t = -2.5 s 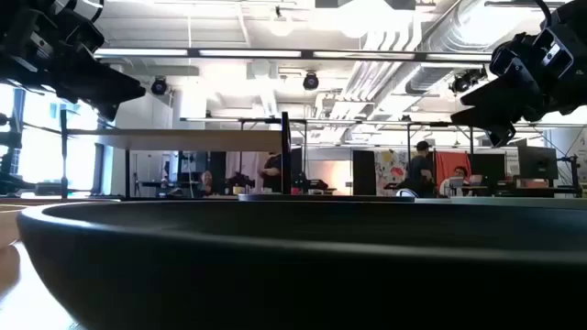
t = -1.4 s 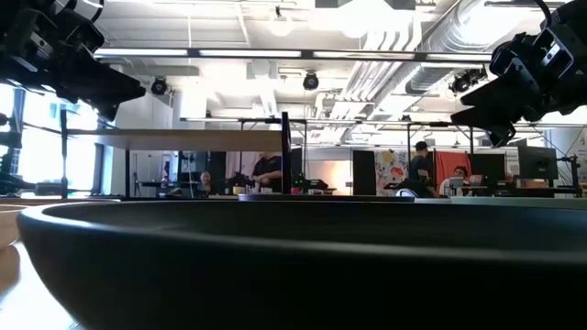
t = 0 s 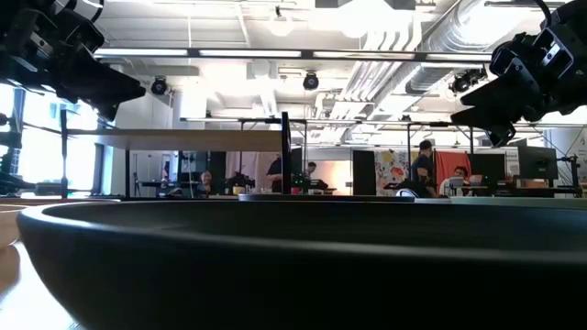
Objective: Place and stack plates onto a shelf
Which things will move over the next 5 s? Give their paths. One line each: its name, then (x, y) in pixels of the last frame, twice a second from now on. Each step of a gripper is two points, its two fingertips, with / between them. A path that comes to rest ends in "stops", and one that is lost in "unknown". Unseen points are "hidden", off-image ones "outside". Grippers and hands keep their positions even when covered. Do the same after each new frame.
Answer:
robot's left gripper: (144, 92)/(140, 87) (144, 92)/(140, 87) (147, 88)/(142, 83) (147, 87)/(143, 81) (154, 51)/(151, 44) (155, 35)/(152, 28) (154, 30)/(152, 23) outside outside outside outside
robot's right gripper: (460, 102)/(452, 117) (461, 102)/(452, 117) (461, 102)/(452, 117) (461, 102)/(452, 117) (457, 102)/(452, 120) (449, 107)/(448, 124) (448, 107)/(448, 125) (449, 36)/(442, 56) outside (426, 16)/(431, 27) (413, 57)/(420, 63)

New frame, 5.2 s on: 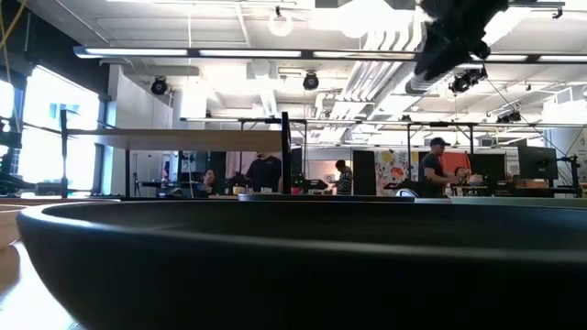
white plate: (473, 209) (473, 209) (473, 209) (473, 209) (473, 209) (473, 209) (474, 208) (474, 208) (474, 201) (472, 184) (471, 167)
robot's left gripper: outside (198, 26)/(202, 23) (213, 65)/(217, 63) (215, 71)/(219, 69) (215, 71)/(219, 69) (215, 71)/(219, 69) (215, 72)/(219, 69) (215, 72)/(219, 69) (215, 72)/(219, 69) (215, 72)/(219, 69) (217, 67)/(222, 64)
robot's right gripper: (415, 77)/(424, 82) (425, 123)/(435, 125) (441, 160)/(451, 158) (445, 187)/(453, 184) (440, 198)/(448, 195) (441, 211)/(448, 207) (444, 213)/(448, 211) (449, 211)/(449, 211) (447, 193)/(447, 193) (446, 169)/(446, 169) (445, 146)/(445, 146)

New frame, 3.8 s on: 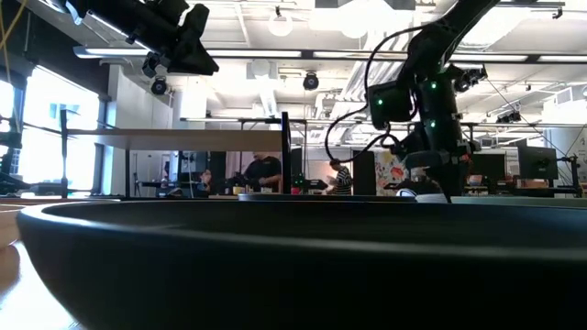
white plate: (474, 207) (473, 191) (471, 174) (463, 157) (436, 132) (410, 94) (398, 63) (376, 62) (350, 67) (338, 65) (333, 63)
robot's left gripper: (215, 72)/(219, 69) (215, 72)/(219, 69) (215, 71)/(219, 68) (222, 58)/(226, 54) (226, 10)/(229, 3) outside outside (236, 28)/(240, 22) (245, 56)/(249, 50) (253, 76)/(258, 69) (267, 81)/(272, 74)
robot's right gripper: (453, 204)/(453, 204) (446, 177)/(446, 177) (445, 157)/(445, 157) (445, 132)/(445, 132) (427, 115)/(427, 115) (402, 55)/(402, 55) (400, 30)/(400, 30) (389, 37)/(389, 37) (381, 47)/(381, 47) stops

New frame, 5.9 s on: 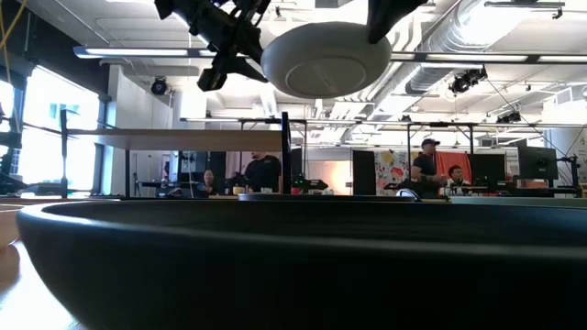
white plate: (326, 60) (321, 57) (320, 53) (319, 54) (312, 55) (290, 54) (259, 56) (224, 73) (225, 96) (233, 112) (234, 119)
robot's left gripper: (267, 81)/(272, 74) (267, 81)/(272, 74) (270, 78)/(271, 77) (269, 79)/(270, 79) (261, 82)/(261, 81) (244, 79)/(245, 79) (215, 76)/(215, 76) (167, 84)/(167, 84) (182, 102)/(182, 102) (193, 120)/(194, 120) (191, 123)/(192, 123)
robot's right gripper: (368, 43)/(368, 43) (359, 39)/(359, 39) (358, 38)/(358, 38) (358, 39)/(357, 39) (367, 43)/(356, 40) (371, 38)/(360, 34) (371, 31)/(361, 27) (376, 39)/(367, 36) stops

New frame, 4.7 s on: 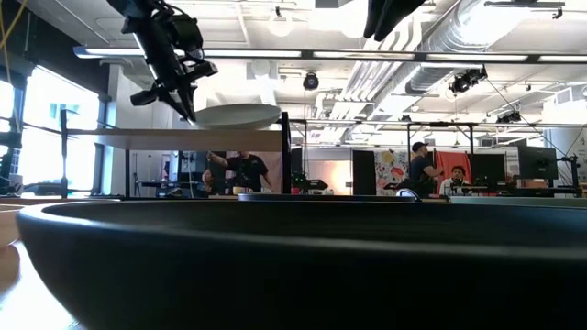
robot's left gripper: (192, 123)/(192, 122) (192, 123)/(192, 123) (192, 129)/(192, 129) (189, 130)/(193, 129) (192, 124)/(198, 122) (195, 107)/(199, 104) (200, 65)/(203, 59) (209, 54)/(209, 45) (242, 77)/(240, 71) (247, 109)/(241, 108) (246, 141)/(239, 142)
robot's right gripper: (375, 41)/(367, 38) (374, 43)/(367, 41) (373, 42)/(366, 40) (370, 41)/(363, 39) (368, 40)/(362, 38) (367, 40)/(362, 38) (366, 46)/(363, 48) (367, 50)/(364, 56) (366, 49)/(366, 56) (372, 37)/(377, 48) (385, 12)/(394, 26)

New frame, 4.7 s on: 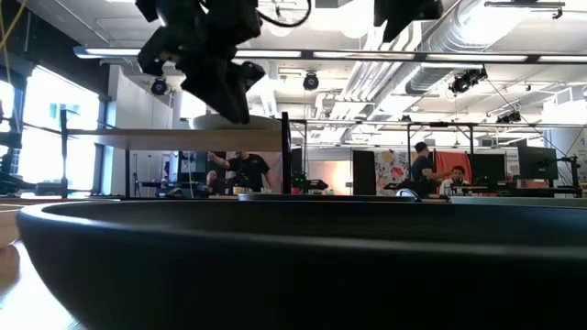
black plate: (327, 207) (327, 207) (327, 207) (327, 207) (327, 207) (327, 207) (324, 207) (313, 204) (304, 169) (301, 114) (303, 100)
robot's left gripper: (246, 124)/(240, 124) (249, 137)/(241, 138) (257, 147)/(248, 149) (264, 161)/(256, 164) (257, 175)/(243, 180) (248, 196)/(233, 201) (252, 206)/(238, 211) (241, 210)/(241, 210) (238, 175)/(237, 175) (232, 111)/(232, 111) (237, 99)/(237, 99)
robot's right gripper: (378, 27)/(386, 39) (390, 5)/(400, 20) (401, 2)/(411, 18) (400, 2)/(410, 18) (400, 2)/(410, 17) (400, 1)/(411, 17) outside/(412, 14) outside/(410, 15) (383, 11)/(397, 23) (367, 36)/(383, 45) (357, 52)/(371, 59)

